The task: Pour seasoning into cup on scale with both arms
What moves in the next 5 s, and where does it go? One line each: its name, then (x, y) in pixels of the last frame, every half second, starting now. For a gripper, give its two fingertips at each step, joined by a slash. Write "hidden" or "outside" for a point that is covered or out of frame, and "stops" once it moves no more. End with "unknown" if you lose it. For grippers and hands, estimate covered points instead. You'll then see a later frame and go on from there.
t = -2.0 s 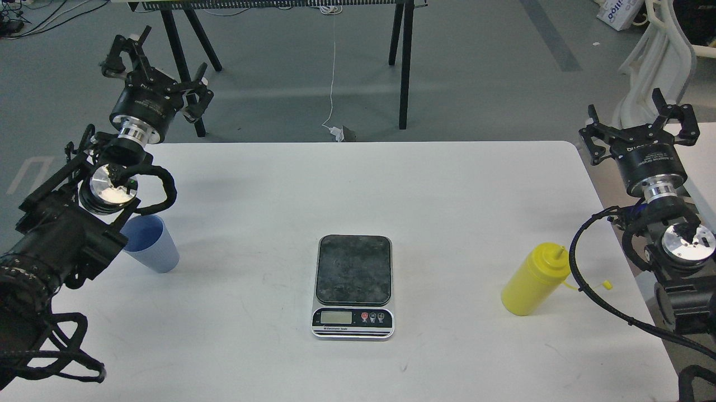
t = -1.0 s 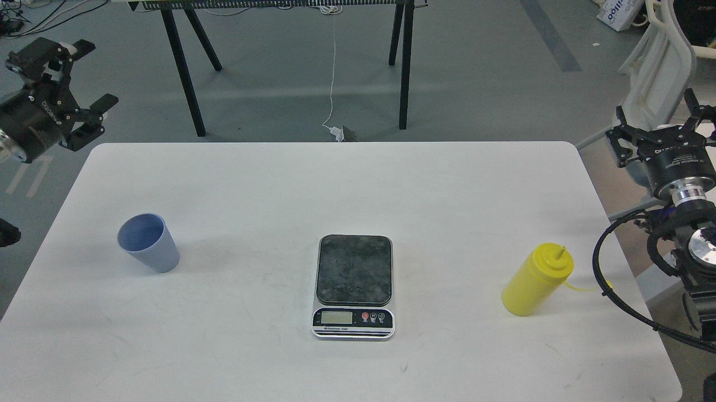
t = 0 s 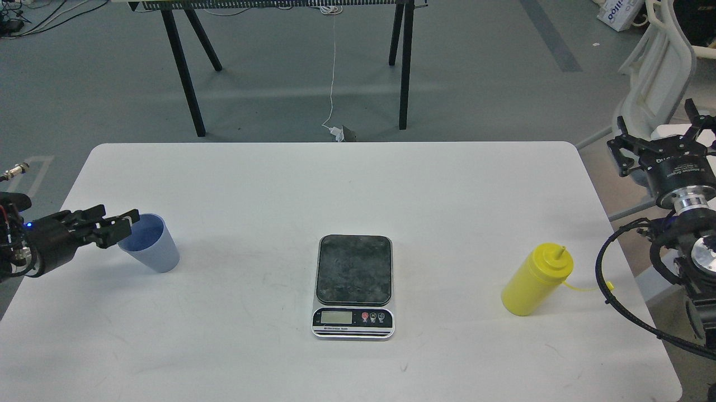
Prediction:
blue plastic cup: (149, 243) (150, 243) (165, 217) (252, 217) (338, 246) (356, 254) (353, 249) (351, 244) stops
robot's left gripper: (139, 215)/(111, 211) (138, 230)/(135, 229) (151, 206)/(151, 206) (285, 204)/(285, 204) (354, 235)/(353, 235) (358, 239)/(356, 235) (355, 241)/(345, 221) (365, 209)/(341, 184) (339, 13)/(331, 52) outside/(238, 42) (164, 6)/(210, 51)
robot's right gripper: (689, 102)/(626, 116) (691, 102)/(628, 117) (705, 97)/(640, 113) outside/(676, 112) outside/(696, 124) outside/(696, 121) outside/(693, 119) outside/(688, 127) outside/(672, 239) (621, 319)/(565, 331) (590, 283)/(539, 294)

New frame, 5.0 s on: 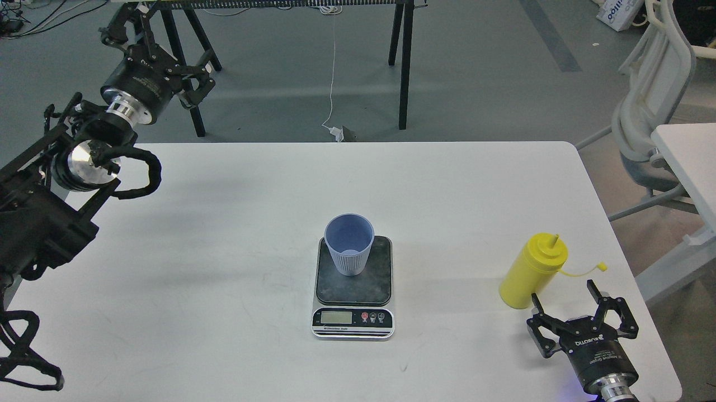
yellow squeeze bottle: (533, 271) (527, 266) (532, 256) (537, 245) (560, 214) (497, 143) (418, 95) (365, 130) (348, 147) (369, 131) (478, 103)
robot's left gripper: (164, 5)/(210, 50) (145, 12)/(193, 56) (138, 14)/(186, 59) (132, 21)/(180, 65) (126, 19)/(175, 63) (128, 22)/(177, 65) (133, 26)/(185, 65) (133, 32)/(184, 71) stops
robot's right gripper: (591, 285)/(540, 297) (567, 279)/(518, 293) (545, 258)/(499, 272) (540, 240)/(515, 247) (571, 193)/(548, 199) (515, 80)/(496, 98) (406, 77)/(404, 92) (342, 127)/(352, 127) (327, 152)/(337, 146) (344, 134)/(355, 131) (478, 74)/(473, 91)

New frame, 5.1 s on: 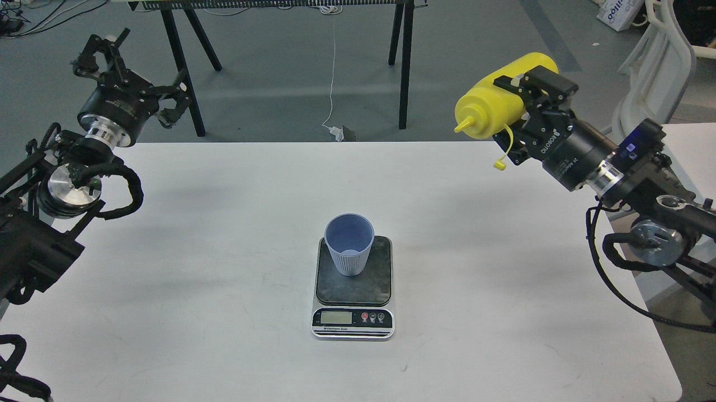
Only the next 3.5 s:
yellow squeeze bottle: (506, 96) (566, 179) (528, 240) (521, 254) stops
robot's left gripper: (129, 33)/(181, 70) (135, 50)/(185, 86) (130, 49)/(179, 87) (130, 50)/(179, 87) (130, 50)/(180, 87) (128, 48)/(179, 86) (123, 47)/(174, 85) (122, 42)/(175, 78)
robot's right gripper: (515, 79)/(503, 97) (573, 168)/(553, 177) (533, 227)/(514, 233) (527, 239)/(491, 250) (550, 252)/(502, 264) (581, 289)/(531, 307) outside/(659, 213) (681, 71)/(616, 96)

